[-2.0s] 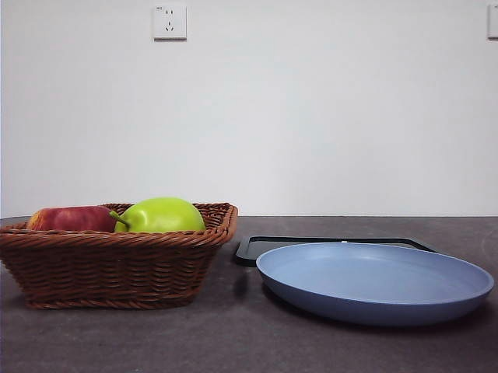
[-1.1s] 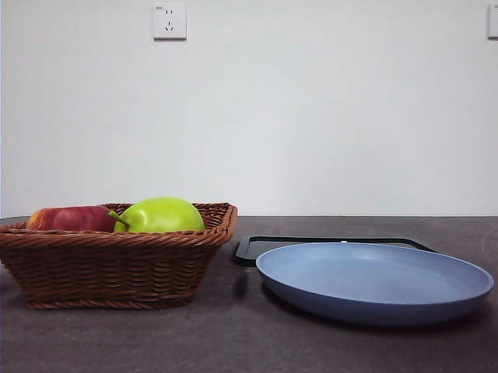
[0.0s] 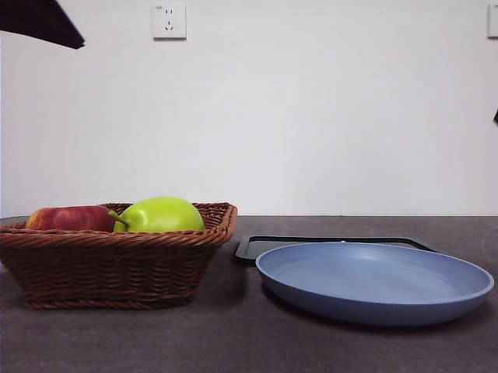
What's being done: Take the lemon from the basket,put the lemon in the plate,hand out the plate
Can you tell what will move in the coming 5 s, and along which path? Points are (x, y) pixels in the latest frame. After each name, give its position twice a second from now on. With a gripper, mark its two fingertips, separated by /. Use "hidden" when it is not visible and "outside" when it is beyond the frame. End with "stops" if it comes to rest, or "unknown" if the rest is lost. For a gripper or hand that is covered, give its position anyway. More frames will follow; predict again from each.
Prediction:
blue plate: (375, 283) (375, 283) (368, 283) (386, 251) (423, 193) (430, 191) (428, 193) (398, 201) (398, 203) (397, 211) (380, 227)
yellow lemon: hidden hidden hidden hidden hidden hidden hidden (242, 51) (342, 140) (381, 175) (364, 200)
left gripper: (78, 48)/(84, 42) (72, 67)/(108, 33) (72, 67)/(108, 33) (84, 82)/(122, 53) (118, 136)/(157, 121) (153, 215)/(189, 217) (148, 213)/(189, 211) (215, 63)/(283, 48) (317, 148)/(394, 153) (345, 179)/(428, 178) outside
right gripper: outside (456, 231)/(496, 246) (445, 274)/(474, 279) (454, 274)/(465, 276) outside outside outside (492, 194)/(496, 204) (495, 194)/(496, 204) (496, 199)/(496, 208) (471, 218)/(480, 223)

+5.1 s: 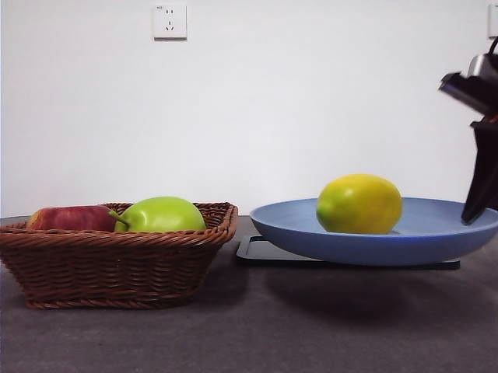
blue plate: (376, 231) (341, 218) (338, 238) (341, 241) stops
yellow lemon: (359, 206) (331, 202) (329, 223) stops
left gripper: outside outside outside outside outside (61, 33)/(67, 28) (7, 6)/(14, 1) (6, 6)/(12, 2) outside outside outside
right gripper: (465, 223)/(475, 226) (410, 215)/(419, 216) (400, 228)/(414, 232) (401, 162)/(422, 170) outside outside outside outside outside outside outside

